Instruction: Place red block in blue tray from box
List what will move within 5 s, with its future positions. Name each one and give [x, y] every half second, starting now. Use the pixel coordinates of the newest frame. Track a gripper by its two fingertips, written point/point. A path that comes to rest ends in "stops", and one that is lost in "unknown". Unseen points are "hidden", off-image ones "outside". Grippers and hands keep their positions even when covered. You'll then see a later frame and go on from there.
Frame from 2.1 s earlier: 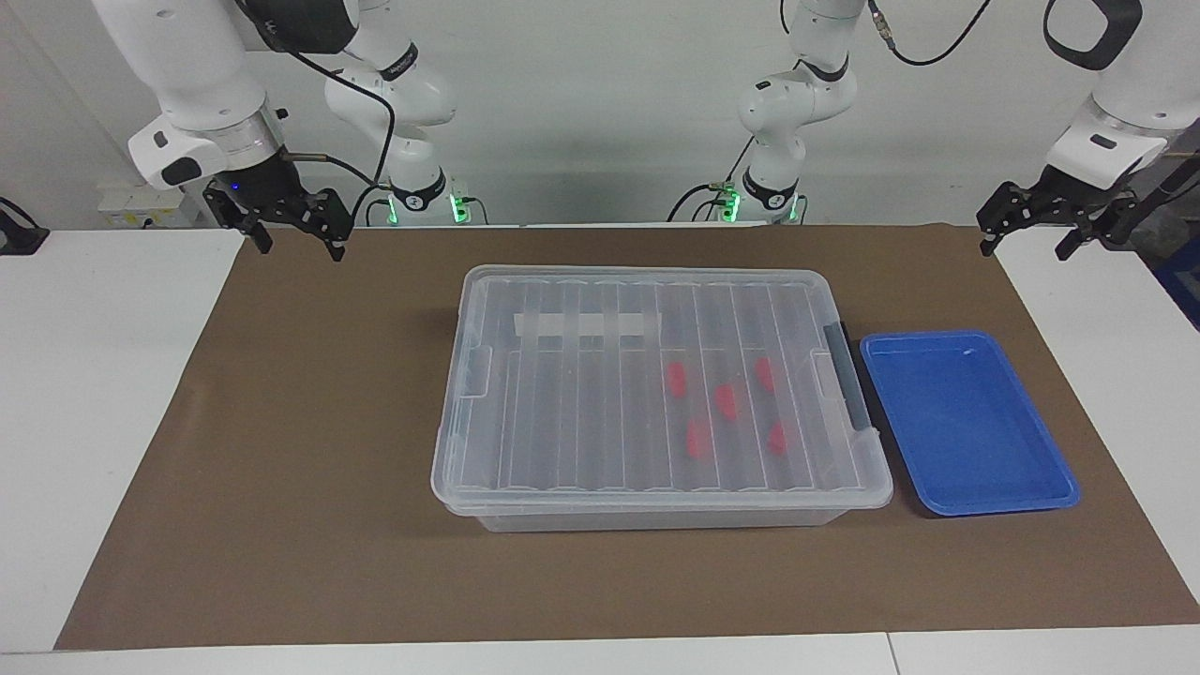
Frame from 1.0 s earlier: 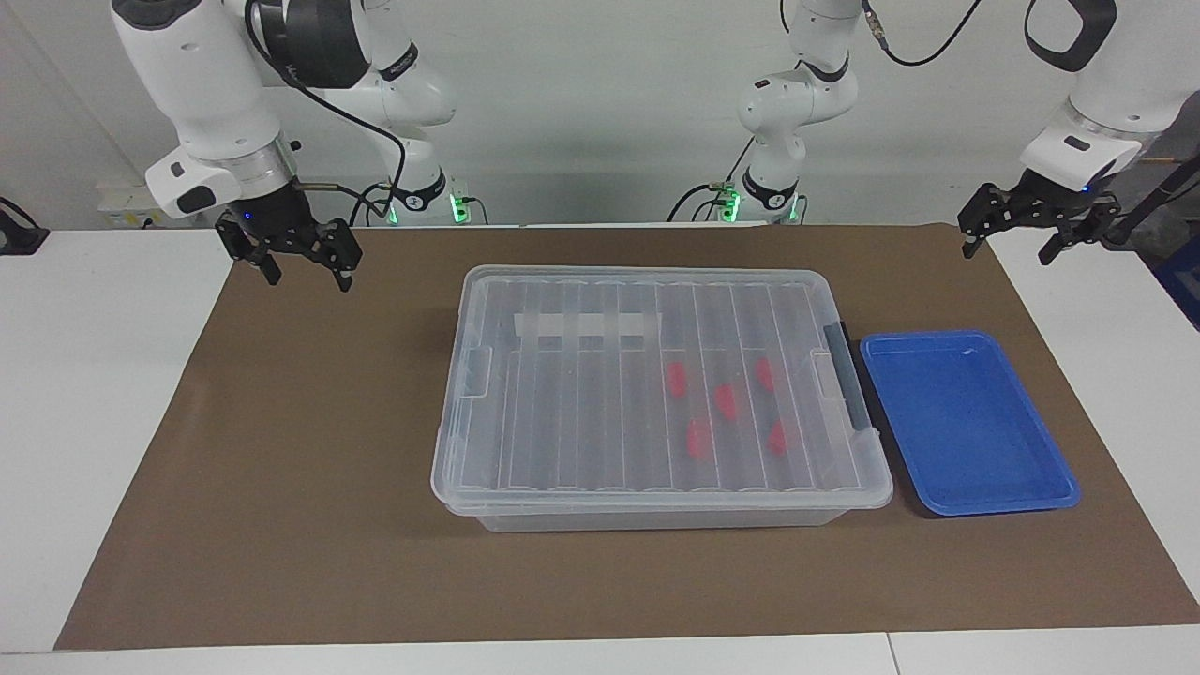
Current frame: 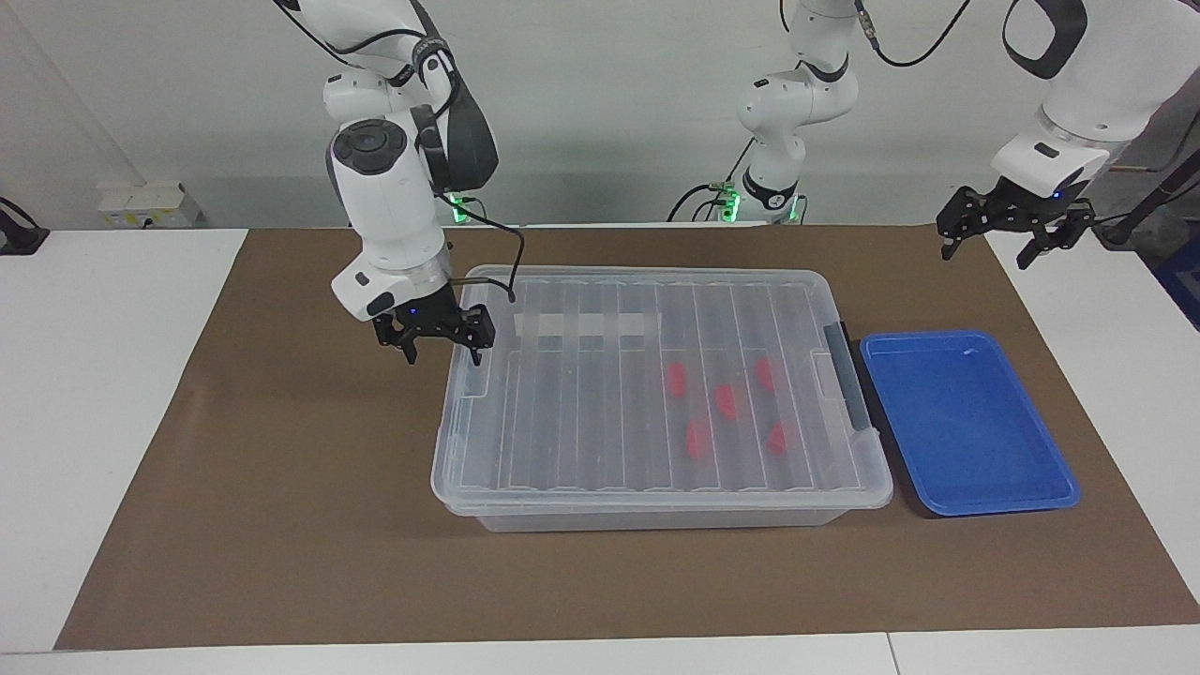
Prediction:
clear plastic box lid: [654, 377] [652, 377] [600, 377] [561, 377] [512, 377] [497, 377] stops
robot's left gripper: [951, 255]/[1021, 263] [950, 272]/[1017, 269] [941, 305]/[988, 282] [896, 309]/[928, 280] [824, 308]/[853, 279] [743, 327]/[787, 307] [741, 360]/[790, 347] [725, 388]/[777, 380] [715, 414]/[765, 404] [713, 413]/[759, 400] [707, 408]/[745, 396]
robot's right gripper: [415, 358]/[474, 360] [403, 364]/[461, 365] [354, 375]/[415, 365] [310, 384]/[370, 362] [275, 387]/[333, 358] [261, 388]/[318, 356] [254, 388]/[311, 355] [251, 383]/[309, 351] [260, 332]/[327, 315] [288, 306]/[355, 306] [277, 270]/[345, 277]

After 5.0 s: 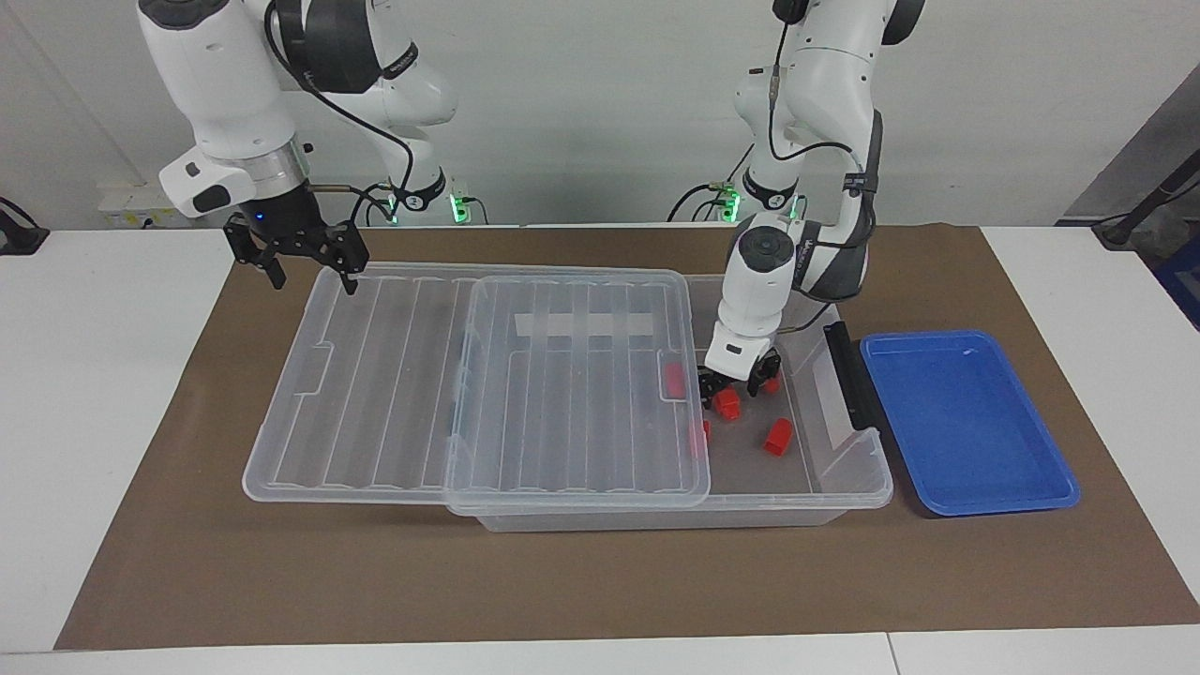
clear plastic box lid: [487, 377] [487, 377] [487, 377] [487, 377] [487, 377] [487, 377] [487, 377] [487, 377] [492, 377] [528, 377] [561, 377]
red block: [726, 401] [732, 401] [747, 370] [776, 300] [909, 251] [1041, 240] [1066, 288] [1062, 343] [1016, 412] [990, 424] [980, 427]
robot's left gripper: [707, 408]/[745, 396] [717, 406]/[733, 402] [733, 373]/[751, 367] [772, 282]/[792, 275] [933, 248]/[956, 245] [1021, 238]/[1045, 237] [1043, 286]/[1066, 285] [1042, 353]/[1064, 352] [992, 413]/[1012, 413] [968, 424]/[987, 425] [972, 421]/[990, 421]
robot's right gripper: [277, 270]/[345, 277] [272, 259]/[339, 268] [277, 262]/[343, 272] [279, 264]/[345, 274] [279, 264]/[346, 274] [282, 278]/[316, 284] [263, 310]/[263, 310] [248, 356]/[249, 356] [263, 380]/[263, 380] [306, 383]/[306, 383] [365, 381]/[365, 381]

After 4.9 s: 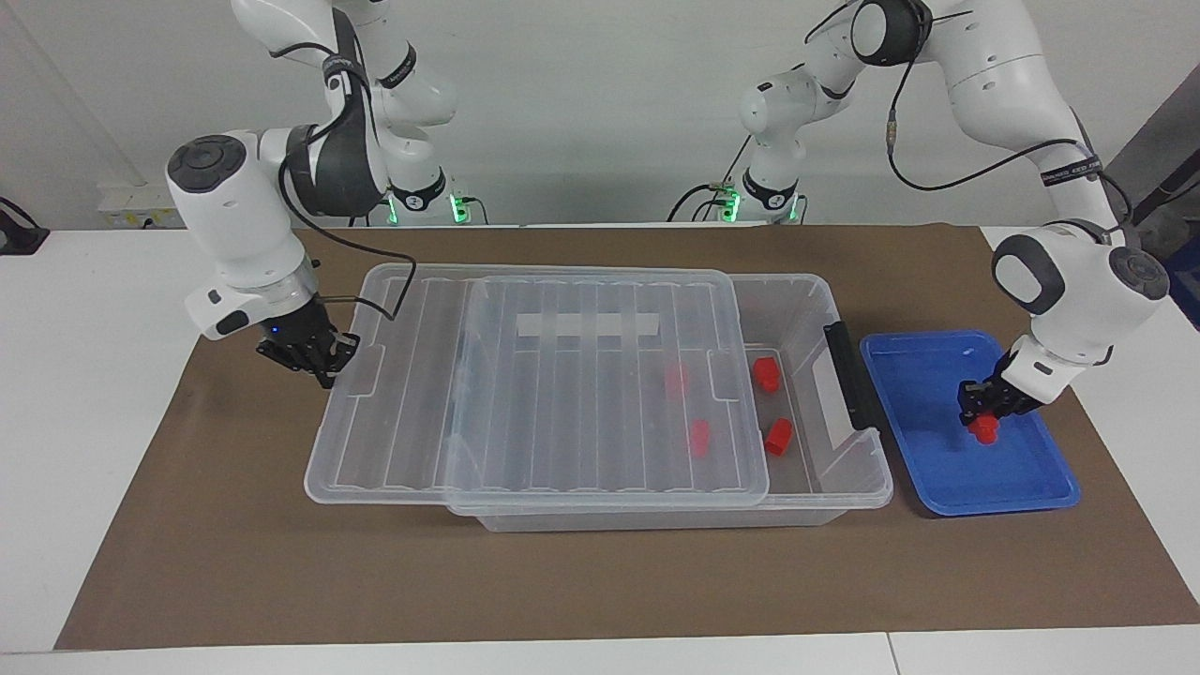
clear plastic box lid: [542, 377] [607, 377] [637, 377] [646, 377] stops
robot's left gripper: [972, 421]/[991, 421] [960, 424]/[978, 423] [951, 427]/[969, 427] [949, 427]/[968, 426] [939, 424]/[976, 423] [967, 400]/[1010, 400] [1000, 329]/[1059, 329] [964, 225]/[1032, 227] [899, 183]/[971, 184] [870, 258]/[938, 263] [857, 251]/[925, 256]
robot's right gripper: [351, 382]/[352, 382] [396, 377]/[396, 377] [425, 371]/[426, 371] [436, 369]/[437, 369] [443, 367]/[443, 367] [438, 366]/[439, 366] [371, 346]/[375, 345] [303, 312]/[348, 314] [268, 262]/[336, 266] [264, 246]/[333, 250] [272, 248]/[341, 253]

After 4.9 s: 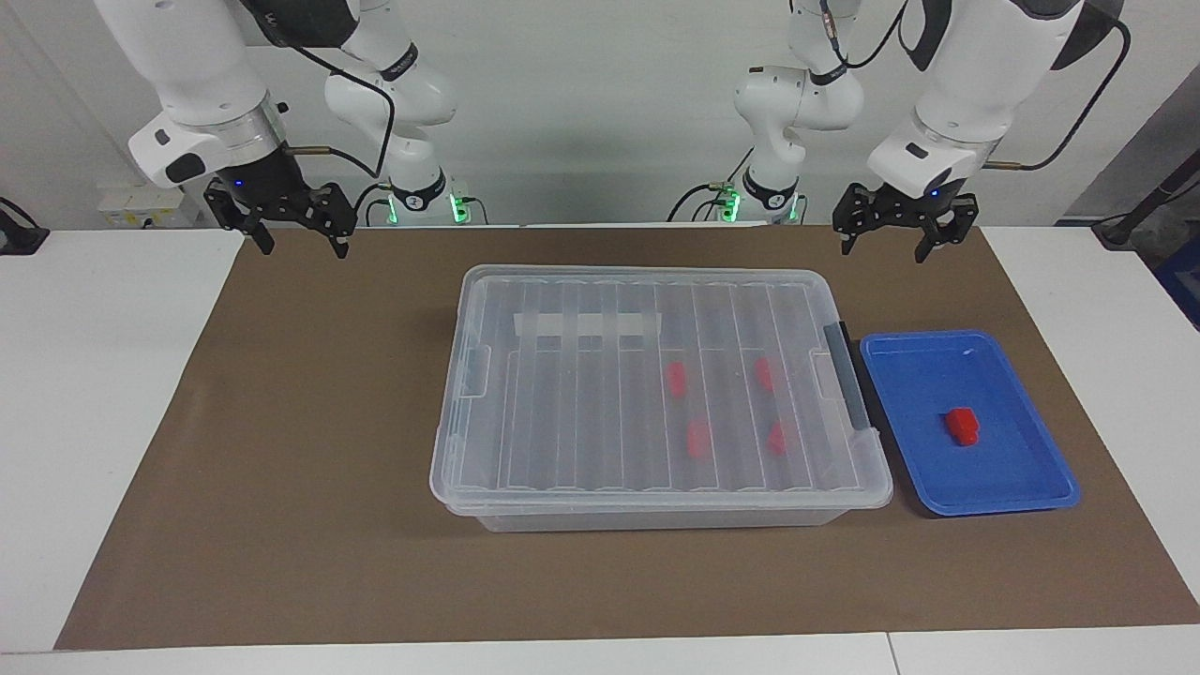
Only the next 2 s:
robot's left gripper: [849, 251]/[917, 258] [864, 236]/[932, 241] [883, 235]/[949, 238] [894, 241]/[960, 242] [869, 255]/[935, 258]

